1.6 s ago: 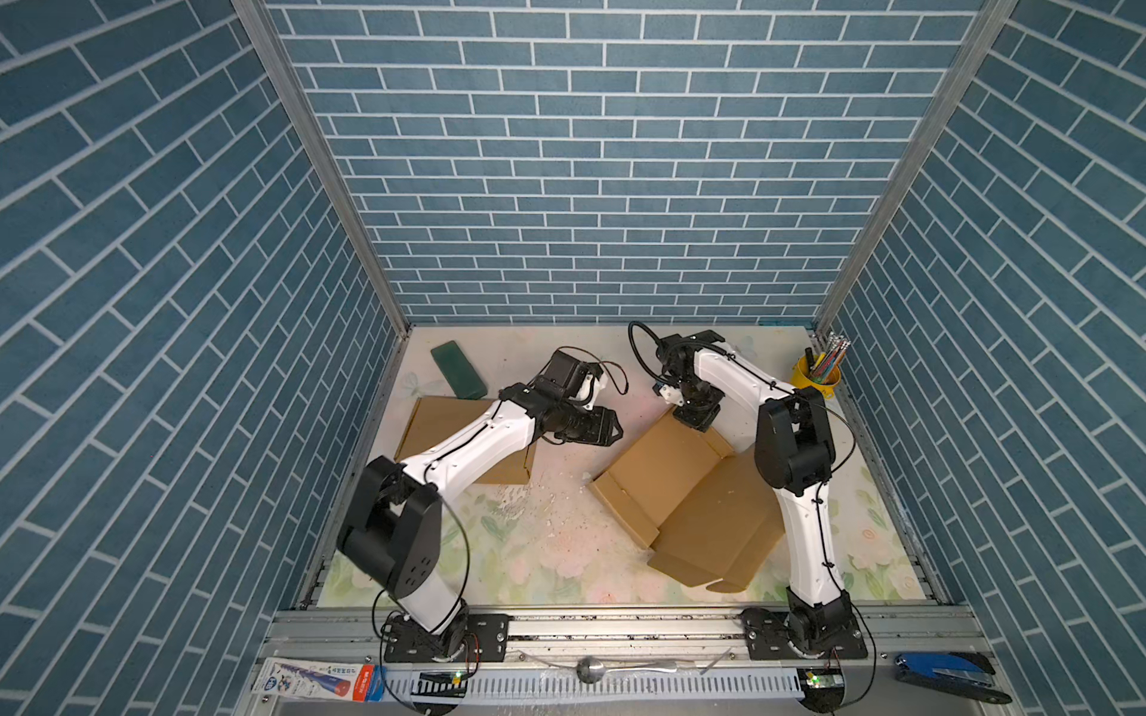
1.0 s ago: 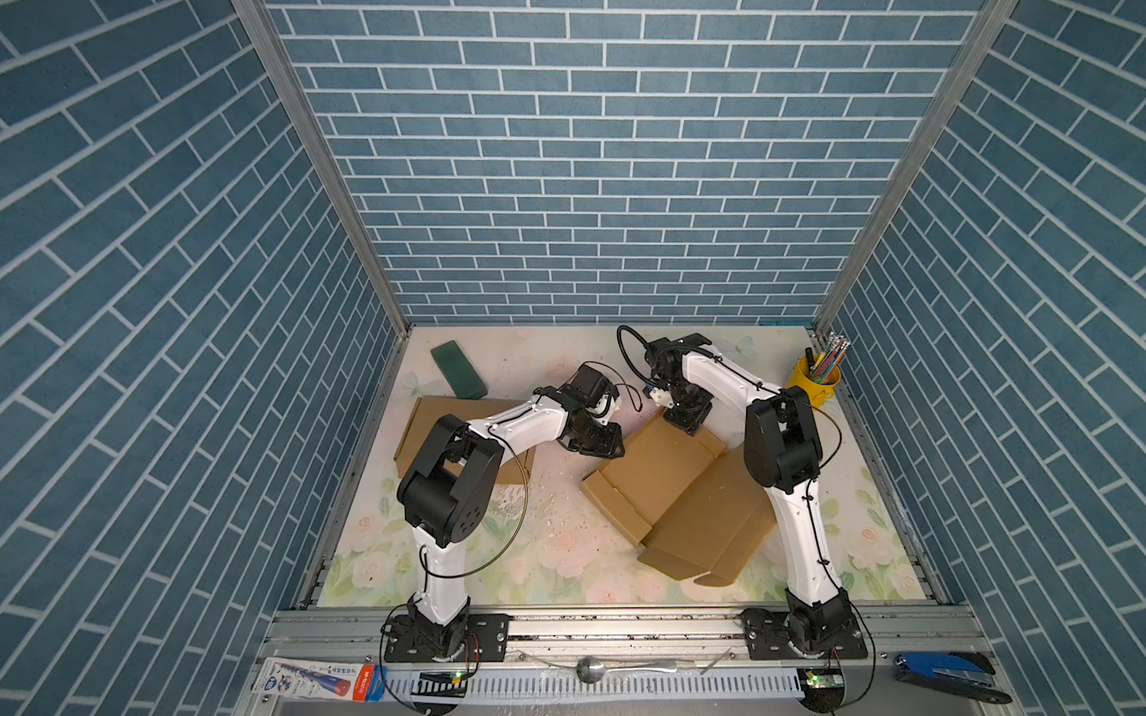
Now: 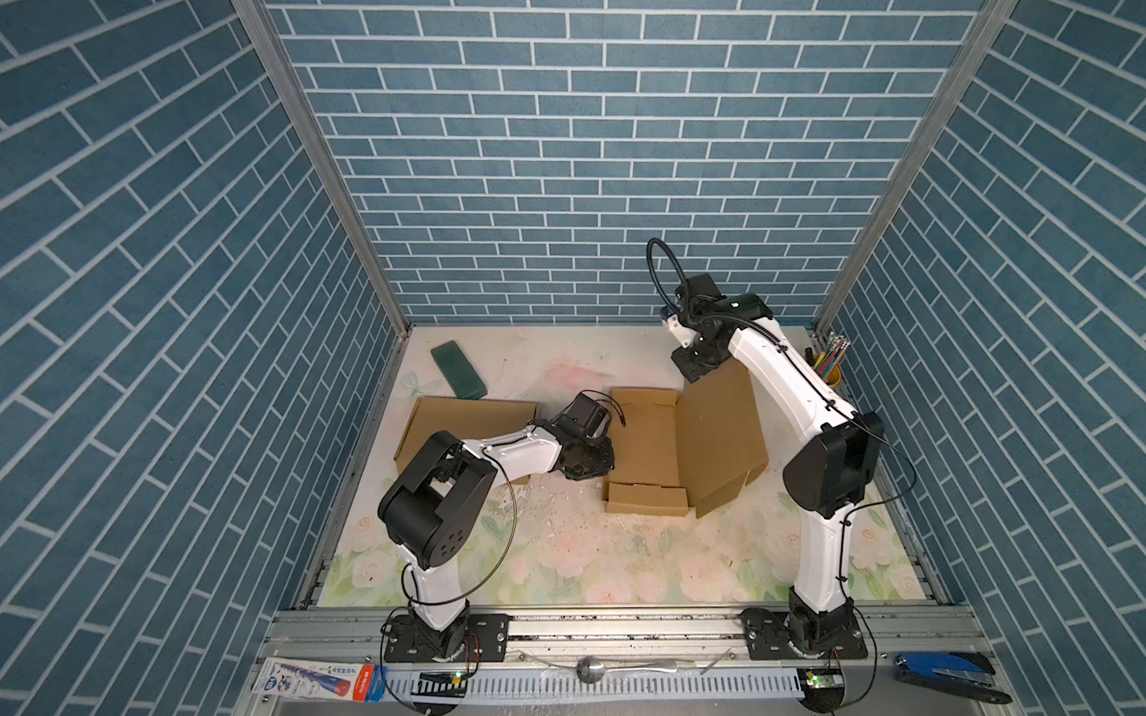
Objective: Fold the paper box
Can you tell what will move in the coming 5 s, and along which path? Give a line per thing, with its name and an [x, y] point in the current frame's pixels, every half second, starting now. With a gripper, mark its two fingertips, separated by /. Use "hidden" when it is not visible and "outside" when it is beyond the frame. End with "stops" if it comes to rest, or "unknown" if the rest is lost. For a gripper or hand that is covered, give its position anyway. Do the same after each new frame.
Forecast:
brown cardboard mailer box: [682, 444] [681, 410] [682, 383] [682, 381] [682, 381] [685, 383] [680, 390] [661, 411] stops
robot's left gripper: [607, 468]/[610, 467] [627, 462]/[630, 460] [643, 457]/[646, 454] [646, 458]/[648, 455] [647, 460]/[649, 457] [649, 461]/[651, 458] [644, 466]/[653, 456] [579, 417]/[597, 408] [571, 435]/[592, 433] [589, 454]/[596, 454] [592, 453]/[595, 452]
robot's right gripper: [684, 372]/[704, 359] [699, 334]/[725, 330] [726, 396]/[744, 398] [719, 441]/[743, 453] [706, 444]/[727, 461] [700, 451]/[717, 465] [707, 464]/[711, 467] [711, 465]/[714, 465] [715, 459]/[717, 459] stops

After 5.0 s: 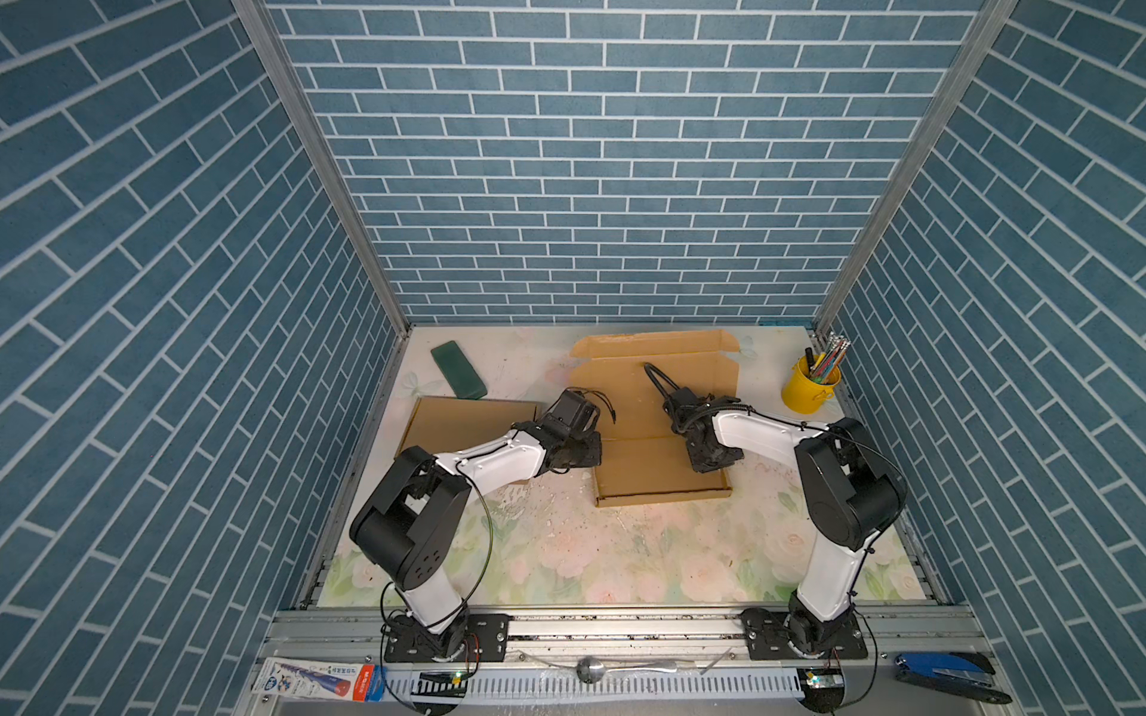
robot's left gripper: [592, 453]/[595, 452] [592, 452]/[596, 452] [591, 452]/[597, 451] [584, 454]/[597, 454] [588, 463]/[592, 464] [586, 461]/[588, 461] [582, 460]/[586, 461] [569, 463]/[582, 466] [569, 453]/[587, 457] [566, 439]/[590, 445] [539, 389]/[576, 397]
robot's right gripper: [721, 460]/[726, 458] [721, 457]/[723, 457] [715, 463]/[730, 459] [712, 461]/[733, 457] [715, 460]/[724, 458] [715, 459]/[717, 459] [712, 459]/[720, 459] [707, 463]/[726, 460] [699, 463]/[725, 460] [699, 453]/[727, 453] [735, 390]/[762, 395]

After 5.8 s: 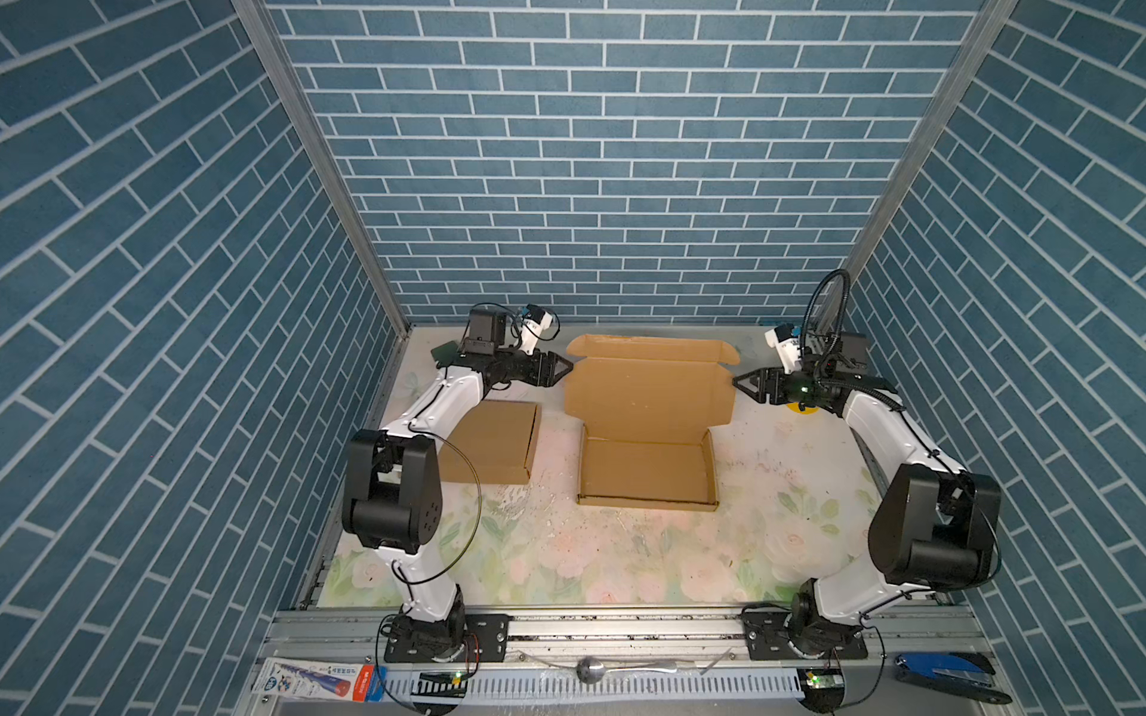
brown cardboard mailer box: [648, 422] [648, 422] [648, 413] [647, 387] [655, 376] [661, 384] [667, 392] [669, 397] [671, 402] [672, 408] [674, 415]
robot's left gripper: [552, 360]/[571, 366] [562, 372]/[576, 376] [577, 377]/[578, 378] [579, 353]/[580, 354] [593, 344]/[593, 344] [597, 355]/[597, 355] [607, 363]/[607, 363] [608, 368]/[609, 368] [611, 373]/[612, 373] [611, 382]/[612, 382] [611, 397]/[612, 397]
robot's right gripper: [733, 381]/[749, 379] [718, 385]/[730, 382] [721, 385]/[723, 384] [716, 359]/[717, 358] [720, 342]/[720, 342] [722, 354]/[722, 354] [728, 367]/[729, 367] [730, 372]/[731, 372] [732, 378]/[733, 378] [733, 384]/[734, 384] [734, 396]/[735, 396]

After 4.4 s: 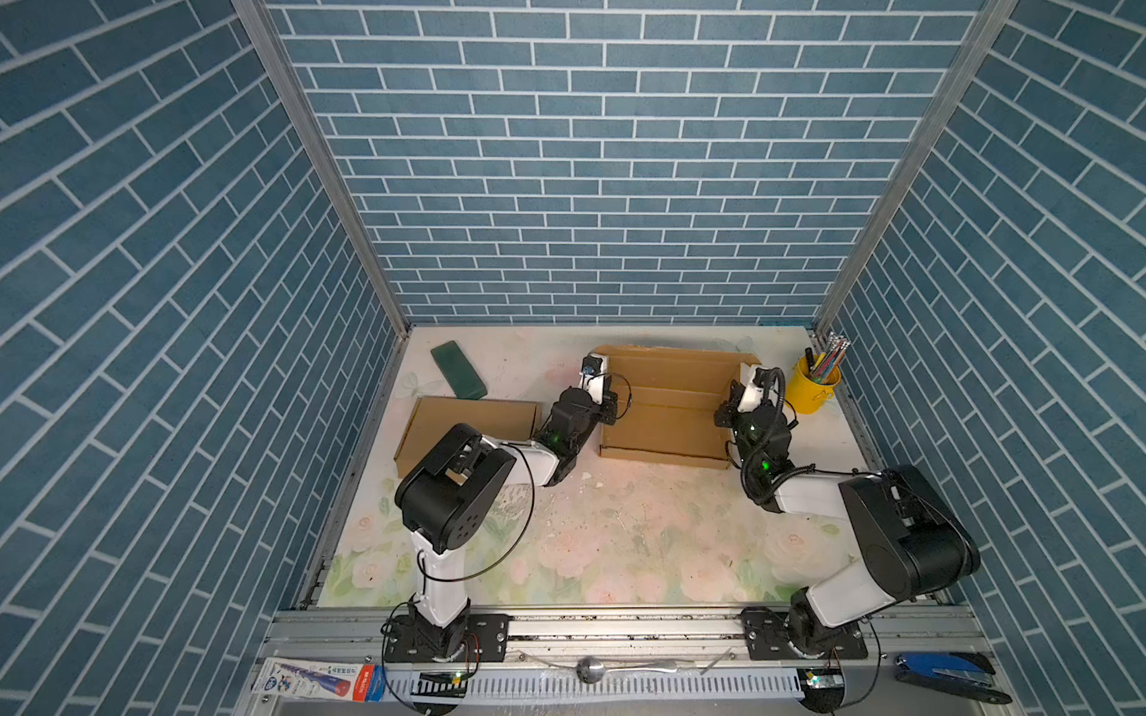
brown cardboard mailer box: [671, 406] [675, 413] [670, 421] [669, 426] [668, 433] [668, 435] [667, 436] [664, 441] [662, 446] stops
robot's left gripper: [611, 380]/[611, 380] [612, 396]/[612, 396] [607, 400]/[608, 400] [607, 405]/[607, 405] [605, 408]/[606, 408] [605, 410]/[605, 410] [605, 410]/[605, 410] [603, 414]/[603, 414] [585, 419]/[593, 423] [551, 399]/[573, 406] [568, 377]/[590, 385]
robot's right gripper: [732, 383]/[733, 383] [735, 395]/[735, 395] [732, 403]/[734, 403] [720, 423]/[736, 422] [732, 421]/[754, 415] [707, 402]/[728, 386] [673, 404]/[686, 389] [668, 412]/[668, 411] [665, 432]/[665, 431] [660, 449]/[660, 448] [650, 467]/[650, 467]

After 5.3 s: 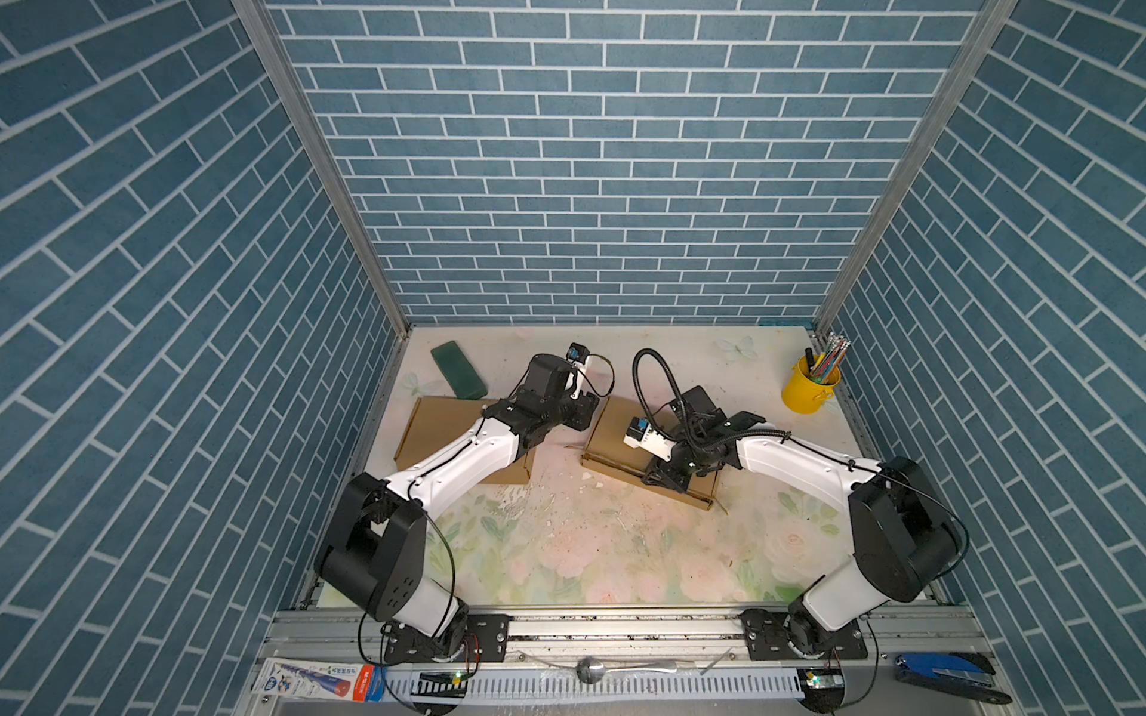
robot's left gripper: [576, 392]/[597, 400] [586, 404]/[605, 411] [589, 426]/[602, 430] [586, 431]/[602, 436] [582, 403]/[605, 408] [586, 420]/[605, 423] [590, 420]/[602, 422] [590, 421]/[597, 421] [590, 421]/[596, 421] [580, 423]/[594, 420] [561, 397]/[581, 397]
robot's right gripper: [644, 481]/[648, 472] [640, 474]/[648, 460] [655, 476]/[663, 471] [656, 471]/[664, 467] [703, 438]/[720, 437] [708, 456]/[733, 466] [698, 463]/[719, 480] [694, 459]/[715, 480] [684, 458]/[700, 478] [684, 451]/[694, 468] [686, 445]/[690, 460]

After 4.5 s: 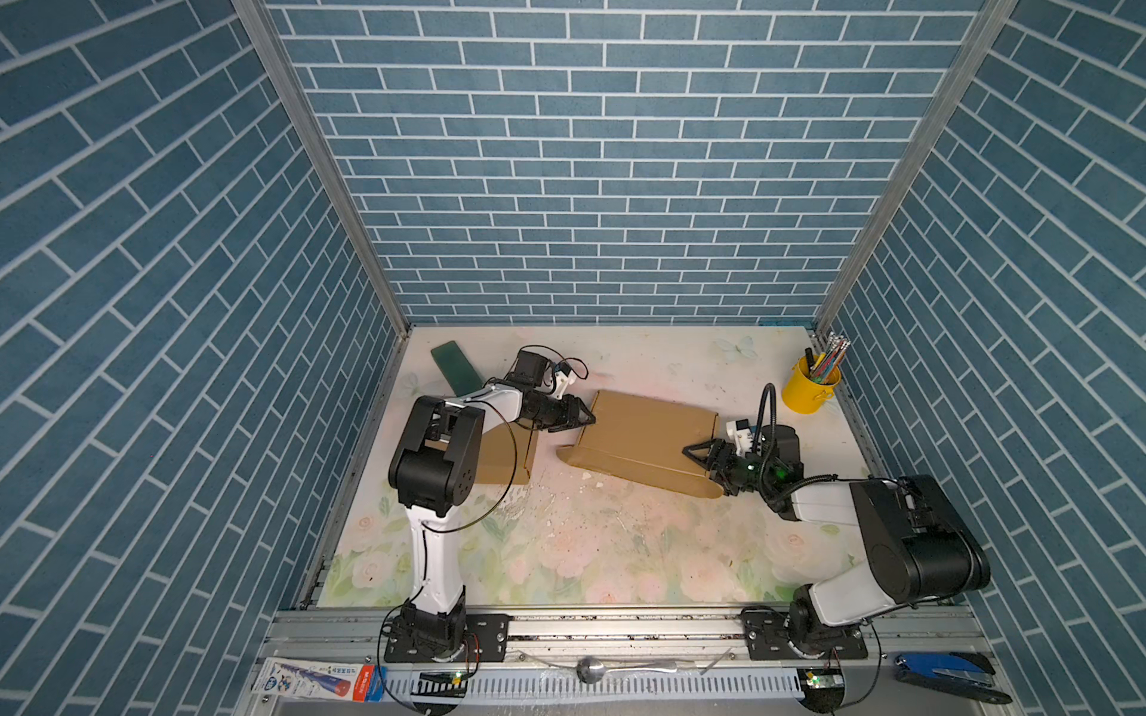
robot's left gripper: [580, 423]/[594, 420] [561, 397]/[581, 397] [611, 420]/[625, 454] [630, 435]/[630, 471] [622, 436]/[620, 469] [620, 427]/[617, 454] [619, 429]/[616, 451] [611, 427]/[610, 448] [611, 425]/[612, 448] [617, 445]/[619, 466] [617, 444]/[620, 463]
robot's right gripper: [684, 451]/[694, 468] [686, 445]/[690, 460] [690, 431]/[693, 449] [692, 435]/[693, 455] [692, 435]/[692, 456] [691, 436]/[691, 458] [690, 433]/[691, 462] [699, 426]/[698, 458] [736, 389]/[736, 418] [733, 411]/[748, 425] [708, 433]/[723, 441]

